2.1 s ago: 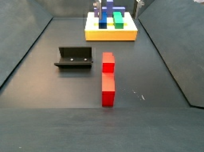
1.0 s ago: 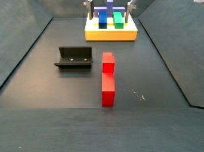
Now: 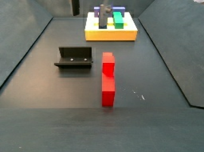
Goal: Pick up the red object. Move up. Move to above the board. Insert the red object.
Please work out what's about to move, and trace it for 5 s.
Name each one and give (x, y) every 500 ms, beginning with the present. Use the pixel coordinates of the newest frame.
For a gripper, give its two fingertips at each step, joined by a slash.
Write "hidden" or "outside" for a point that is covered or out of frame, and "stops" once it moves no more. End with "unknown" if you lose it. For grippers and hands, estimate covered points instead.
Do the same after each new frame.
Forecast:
red pronged block: (108, 79) (108, 79) (108, 79) (108, 79) (108, 79) (108, 79) (108, 79) (108, 79) (110, 79) (108, 79) (108, 73)
gripper: (75, 14)/(100, 24) (77, 16)/(93, 28) (91, 25)/(99, 39) (114, 34)/(118, 51) (106, 47)/(108, 65) (104, 52)/(104, 70) (106, 56)/(106, 75) (108, 57)/(108, 76) (109, 61)/(109, 70) (106, 62)/(107, 70) (107, 61)/(107, 69)

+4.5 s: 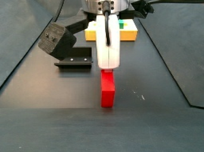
red pronged block: (108, 79) (108, 73) (109, 67) (111, 39) (113, 11) hidden hidden hidden hidden hidden hidden
gripper: (106, 62)/(107, 70) (107, 61)/(107, 69) (106, 52)/(107, 60) (111, 13)/(112, 19) outside outside outside outside outside outside outside

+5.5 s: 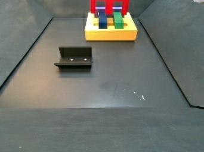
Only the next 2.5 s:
red pronged block: (109, 3) (111, 6) (111, 11) (112, 14) (111, 16) (111, 19)
gripper: outside outside (107, 3)/(115, 3) (107, 6)/(115, 6) (106, 7)/(115, 7) (106, 12)/(114, 12)

